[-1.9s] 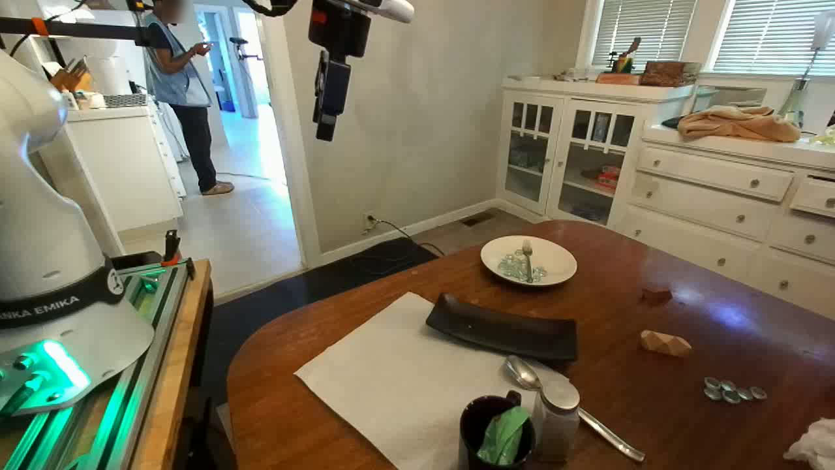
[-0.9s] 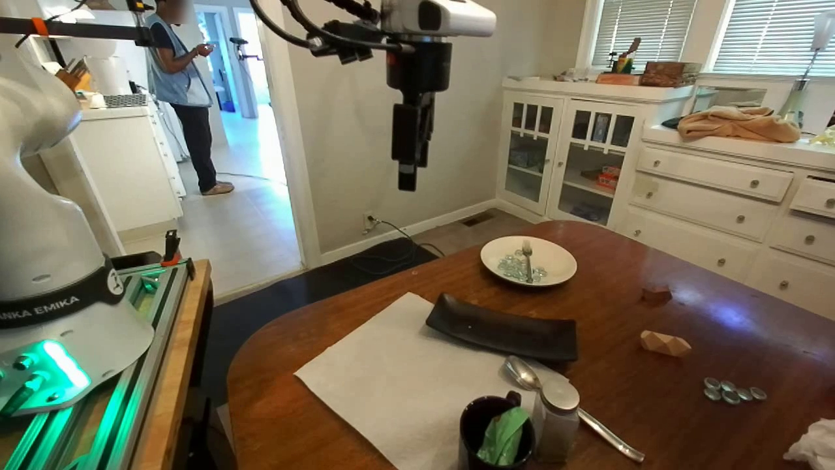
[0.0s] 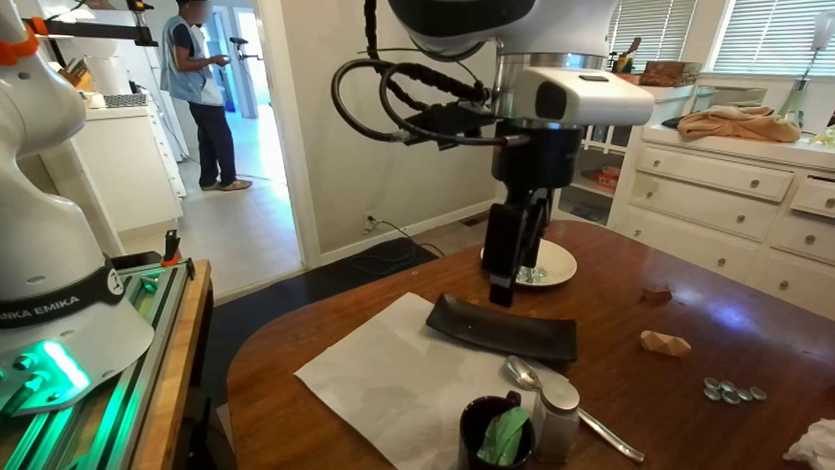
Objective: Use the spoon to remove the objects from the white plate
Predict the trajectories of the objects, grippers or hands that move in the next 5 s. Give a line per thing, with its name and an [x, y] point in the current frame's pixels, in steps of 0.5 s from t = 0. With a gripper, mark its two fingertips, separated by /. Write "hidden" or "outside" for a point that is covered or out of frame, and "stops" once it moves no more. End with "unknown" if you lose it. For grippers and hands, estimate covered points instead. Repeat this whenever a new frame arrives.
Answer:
glass shaker with metal lid: [556, 422] [556, 422] [556, 422] [556, 422] [556, 422] [556, 422] [556, 422] [551, 410] [547, 402] stops
gripper: [502, 305]/[525, 269] [563, 402]/[590, 347] [576, 407]/[599, 357] outside/[632, 424] outside/[646, 427] outside/[628, 448] outside/[625, 442] [570, 443]/[588, 390] [567, 431]/[580, 380] [592, 443]/[598, 389] outside/[613, 433]

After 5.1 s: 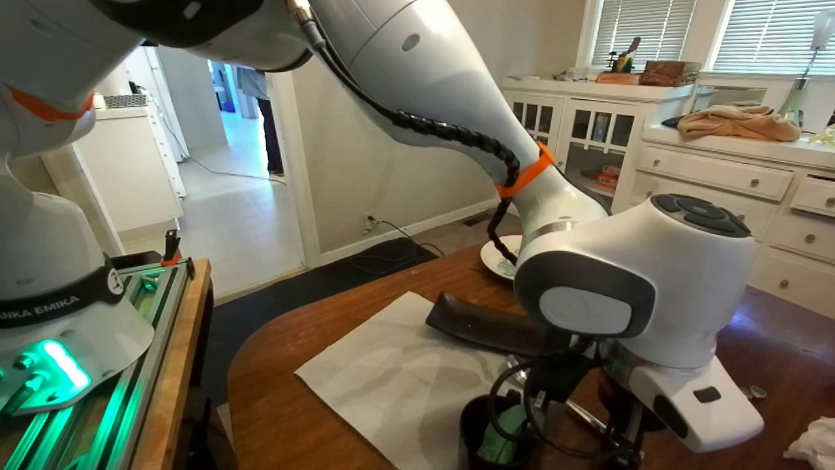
metal spoon: [566, 405] [566, 405] [566, 405] [566, 405] [566, 406] [571, 410] [582, 413] [632, 413] [640, 374] [604, 300] [583, 262]
gripper: outside/[614, 438] outside/[623, 437] outside/[623, 428] [589, 459]/[604, 407] [587, 449]/[597, 414] [601, 437]/[603, 427] [613, 448]/[617, 437] [659, 447]/[665, 437] [671, 411]/[679, 402] [642, 322]/[649, 314] [587, 267]/[592, 261]

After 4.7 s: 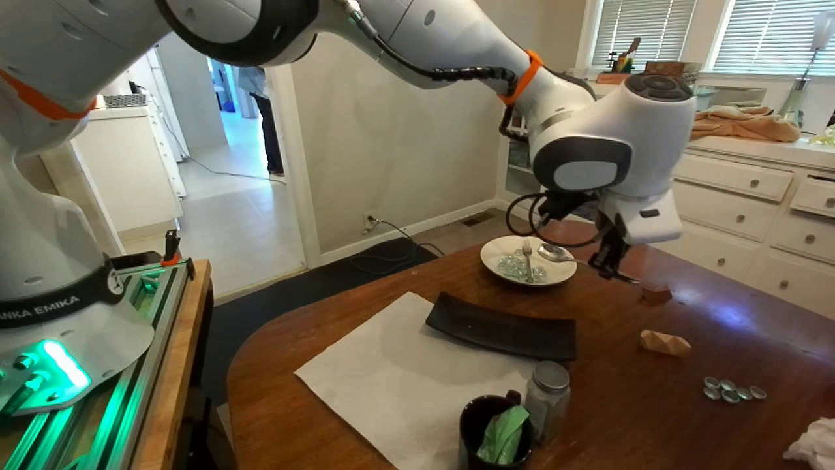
metal spoon: [584, 264] [581, 260] [578, 257] [574, 255] [566, 257] [558, 250] [548, 243] [547, 243] [553, 248] [559, 249] [556, 256]
gripper: [606, 279]/[611, 273] [593, 271]/[598, 265] [593, 271]/[597, 265] [596, 265]/[600, 258] [585, 266]/[588, 259] [578, 250]/[579, 243] [567, 246]/[568, 239] [566, 242]/[565, 235] [576, 248]/[576, 240] [583, 245]/[582, 237] [578, 255]/[577, 247]

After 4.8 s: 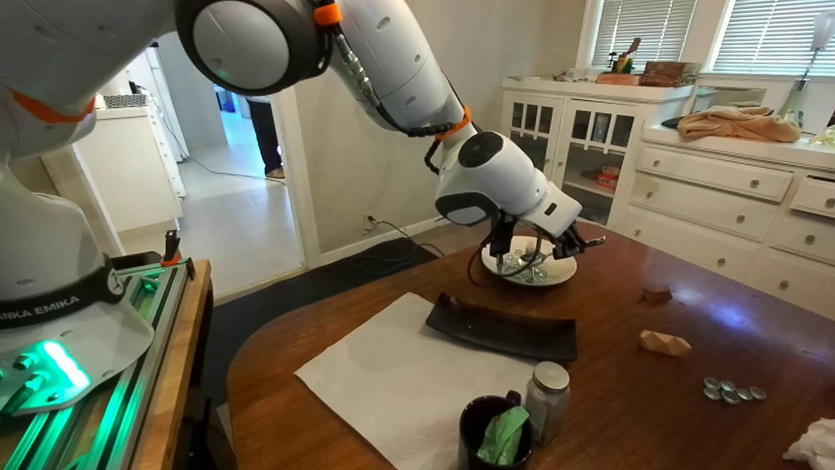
metal spoon: [557, 252] [554, 261] [552, 270] [543, 276] [533, 281] [525, 285] [537, 271] [549, 258] [559, 252] [559, 261] [564, 262]
white plate: [528, 261] [526, 262] [524, 262] [519, 266] [514, 270] stops
metal fork: [530, 261] [528, 262] [527, 262] [522, 266] [517, 270] stops
pile of glass pebbles: [521, 269] [519, 270] [517, 270] [510, 274] [504, 277] [498, 281] stops
glass pebble: [523, 274] [521, 275] [519, 277] [514, 281] [508, 286] [502, 290] stops
gripper: [580, 251]/[579, 243] [576, 266]/[575, 258] [576, 273]/[575, 266] [567, 278]/[567, 271] [555, 292]/[555, 286] [549, 293]/[549, 289] [565, 261]/[566, 256] [575, 238]/[575, 232] [586, 251]/[585, 244] [579, 258]/[578, 251] [585, 262]/[583, 254]

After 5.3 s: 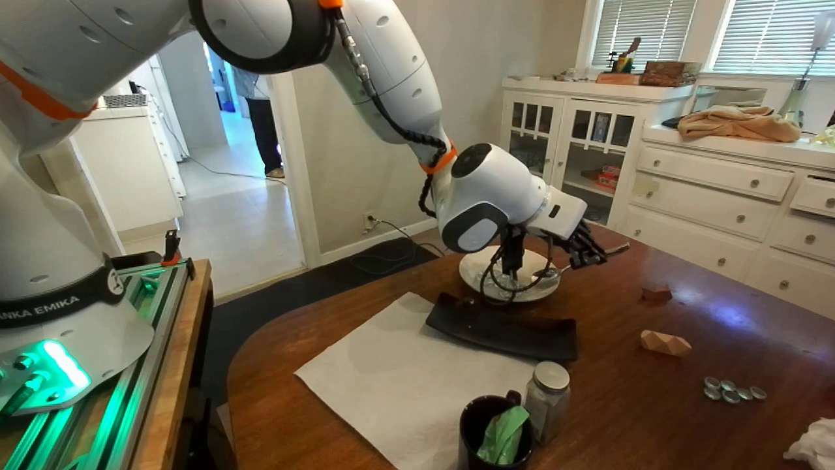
metal spoon: [575, 265] [573, 268] [562, 266] [562, 278] [561, 285] [550, 271] [539, 251] [527, 242] [522, 241] [521, 247] [532, 266]
gripper: [602, 261]/[600, 253] [599, 262]/[597, 255] [588, 260]/[585, 253] [582, 267]/[579, 260] [594, 286]/[590, 279] [578, 281]/[575, 275] [567, 243]/[565, 237] [550, 232]/[547, 226] [545, 226]/[541, 220] [541, 230]/[536, 225] [557, 252]/[552, 247]

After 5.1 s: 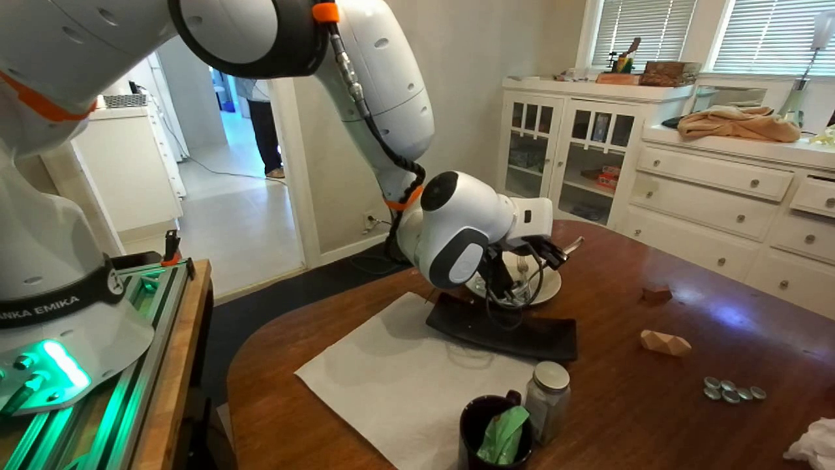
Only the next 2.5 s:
metal spoon: [536, 273] [550, 290] [545, 291] [572, 283] [609, 314] [647, 357]
glass pebble: [506, 300] [516, 342] stops
gripper: [564, 259]/[558, 253] [584, 285]/[579, 279] [573, 291]/[569, 286] [600, 270]/[596, 264] [623, 263]/[619, 256] [628, 258]/[625, 251]

